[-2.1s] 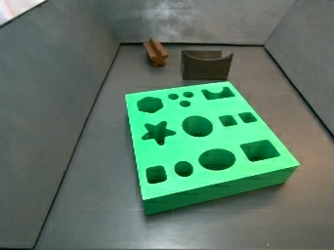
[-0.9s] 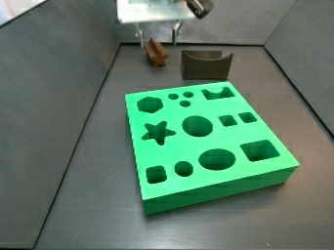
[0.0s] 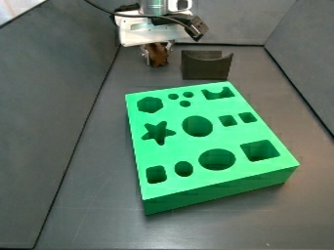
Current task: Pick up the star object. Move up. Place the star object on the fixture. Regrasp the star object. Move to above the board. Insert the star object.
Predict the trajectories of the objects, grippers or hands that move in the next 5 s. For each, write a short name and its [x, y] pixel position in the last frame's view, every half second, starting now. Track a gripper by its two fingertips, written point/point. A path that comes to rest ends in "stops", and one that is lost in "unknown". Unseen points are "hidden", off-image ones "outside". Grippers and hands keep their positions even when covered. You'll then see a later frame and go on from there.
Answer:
brown star peg: [156, 53] [158, 53] [159, 51] [159, 39] [159, 22] [164, 11] [172, 5] [182, 0] [197, 3] [209, 3] [211, 0]
gripper: [164, 62]/[153, 64] [166, 62]/[155, 64] [167, 62]/[156, 64] [167, 48]/[155, 50] [168, 34]/[156, 36] [169, 12]/[155, 14] [173, 2]/[159, 4] [192, 8]/[176, 9] [208, 12]/[192, 13] [222, 9]/[206, 10] [221, 7]/[205, 8]

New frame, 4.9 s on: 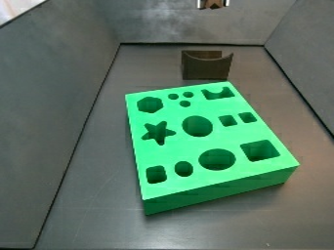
brown star peg: [212, 0] [210, 0] [209, 13] [208, 28] [207, 44] [206, 52] stops
gripper: [222, 7]/[206, 9] [221, 7]/[205, 8] [220, 12]/[204, 12] [217, 39]/[202, 39] [216, 57]/[202, 56] [223, 58]/[196, 57] [230, 41]/[197, 41] [235, 15]/[200, 16] [241, 1]/outside [240, 2]/outside [238, 2]/outside

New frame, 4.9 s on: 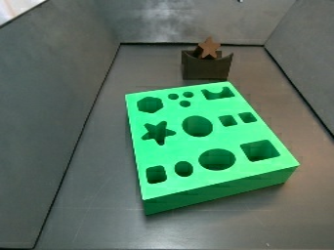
brown star peg: [206, 53] [206, 53] [206, 53] [206, 53] [206, 53] [206, 53] hidden hidden hidden [214, 1] hidden
gripper: [238, 2]/outside outside outside outside [230, 2]/outside [223, 29]/[191, 28] [220, 49]/[190, 48] [212, 56]/[199, 56] [216, 34]/[202, 34] [222, 6]/[208, 7] outside

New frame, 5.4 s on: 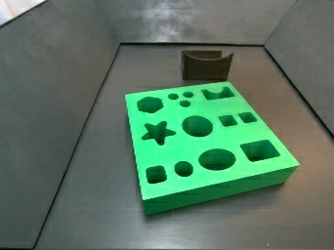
brown star peg: hidden hidden hidden hidden hidden hidden [163, 53] [157, 76] [158, 92] [159, 101] [155, 111]
gripper: outside outside outside outside outside [177, 4]/[145, 1] [179, 53]/[151, 49] [168, 77]/[142, 71] [170, 95]/[147, 89] [168, 105]/[145, 98] [163, 113]/[141, 105]

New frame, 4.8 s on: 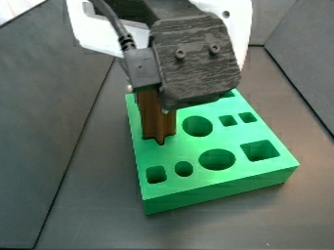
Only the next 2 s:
brown star peg: [157, 110] [154, 113] [147, 111] [146, 118] [146, 131]
green shape-sorter board: [199, 141] [197, 142] [193, 141] [191, 141] [189, 142]
gripper: [167, 109]/[145, 102] [163, 113]/[141, 105] [155, 109]/[132, 102] [161, 108]/[138, 102] [155, 120]/[133, 113]

